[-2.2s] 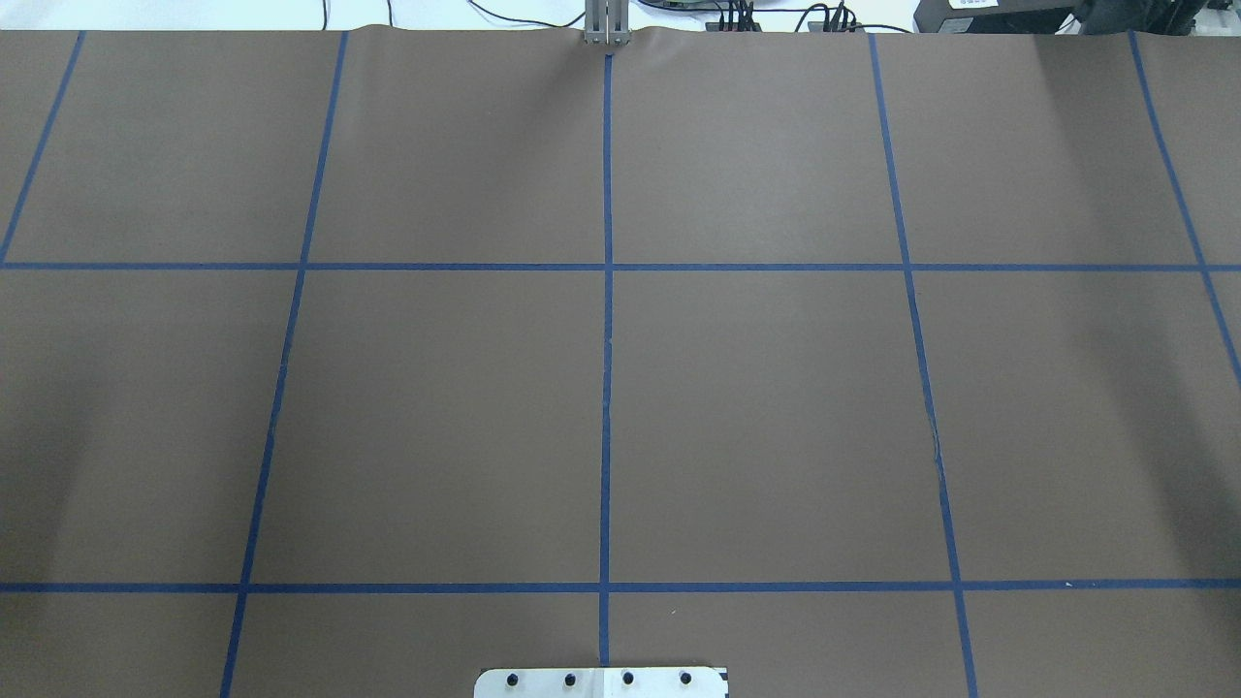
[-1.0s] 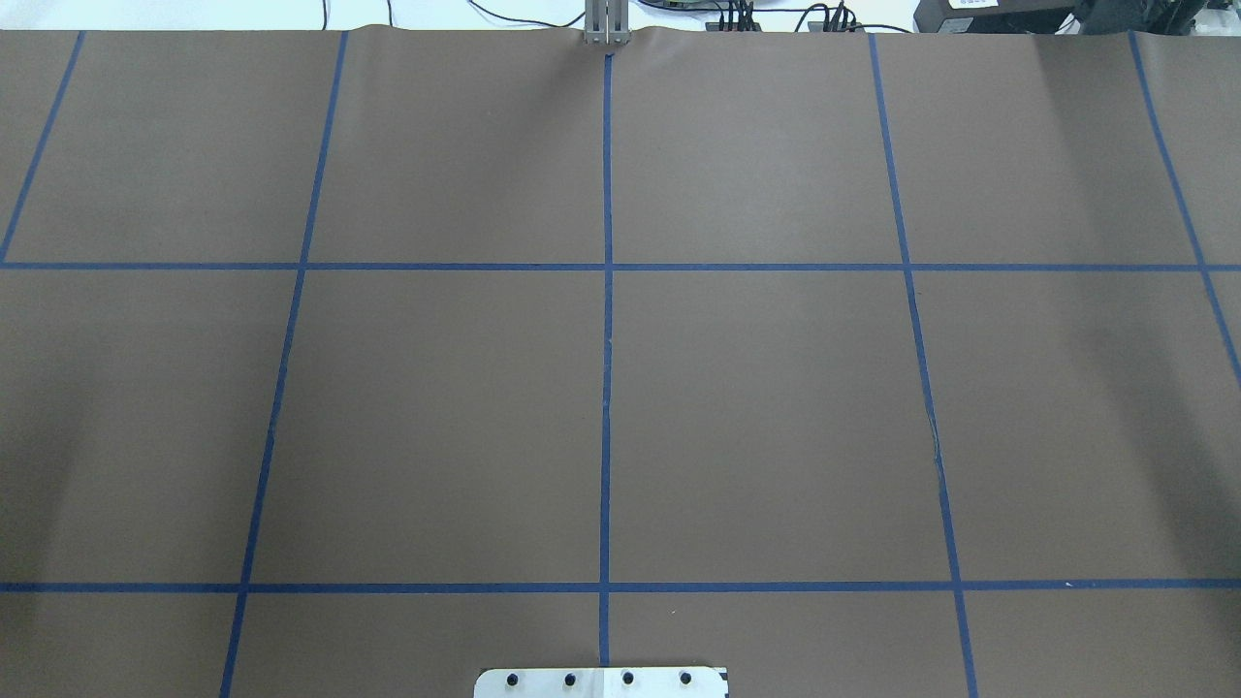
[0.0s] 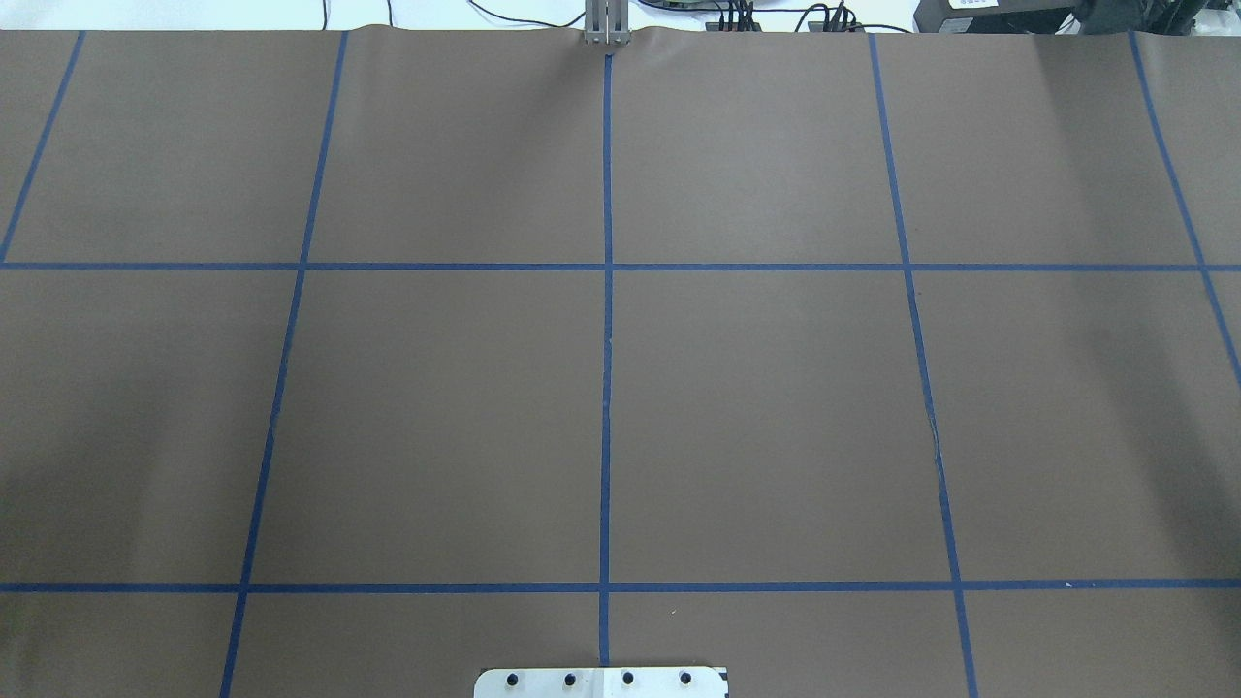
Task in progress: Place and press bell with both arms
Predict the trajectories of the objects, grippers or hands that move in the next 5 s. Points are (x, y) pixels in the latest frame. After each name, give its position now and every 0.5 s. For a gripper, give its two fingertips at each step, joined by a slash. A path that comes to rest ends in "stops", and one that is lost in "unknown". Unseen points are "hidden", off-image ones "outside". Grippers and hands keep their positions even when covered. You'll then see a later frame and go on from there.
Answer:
light blue bell: hidden (80, 500) (225, 435) (441, 353) (580, 339) hidden hidden (620, 364) stops
robot's left gripper: outside outside/(2, 589) (195, 406)/(250, 415) (437, 345)/(494, 347) (567, 345)/(619, 343) (589, 360)/(639, 358) (592, 366)/(642, 364) (583, 361)/(646, 359) (533, 303)/(606, 296) (365, 277)/(443, 267) (187, 260)/(267, 257)
robot's right gripper: outside outside outside outside outside outside outside outside (1176, 227)/outside (959, 208)/(1019, 210) (778, 291)/(780, 292)

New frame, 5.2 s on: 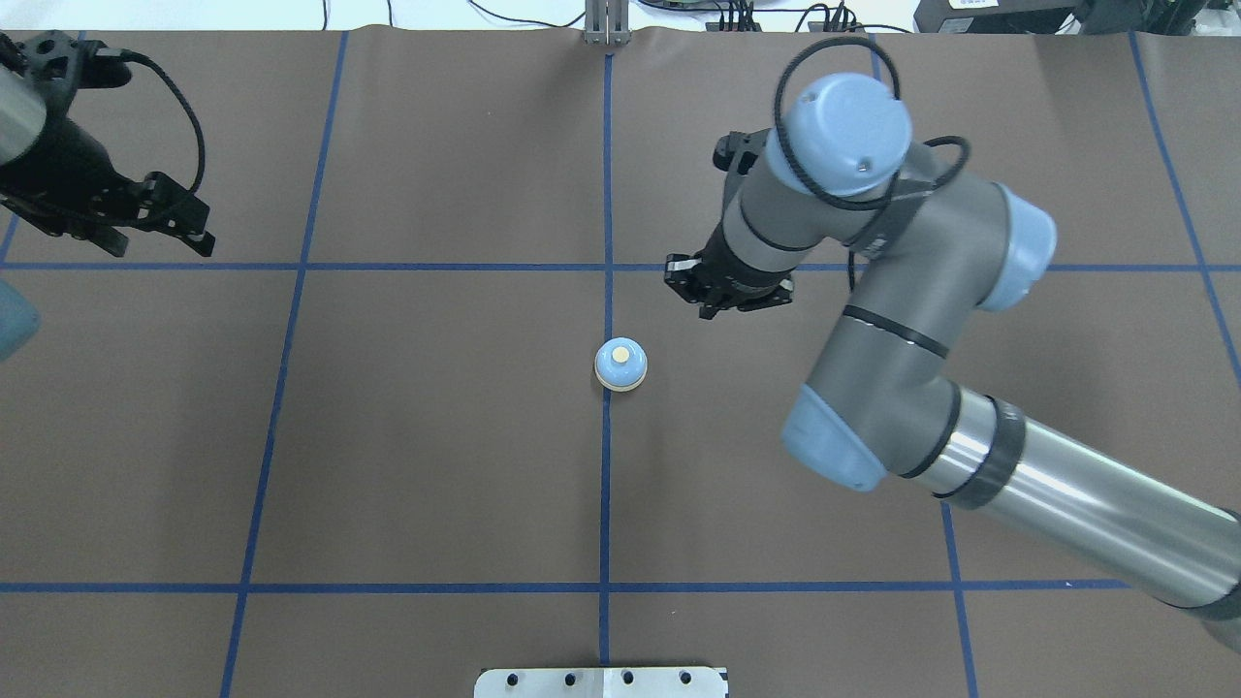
robot's left gripper: (129, 249)/(210, 249) (71, 241)/(153, 245) (64, 245)/(146, 249) (61, 244)/(144, 248) (58, 242)/(141, 247) (54, 245)/(138, 250) (3, 257)/(86, 270) outside outside outside outside
robot's right gripper: (707, 312)/(707, 312) (629, 347)/(629, 347) (614, 345)/(614, 345) (619, 352)/(619, 352) (615, 354)/(615, 354) (695, 294)/(695, 294) (912, 247)/(912, 247) (1141, 229)/(1158, 227) outside outside outside

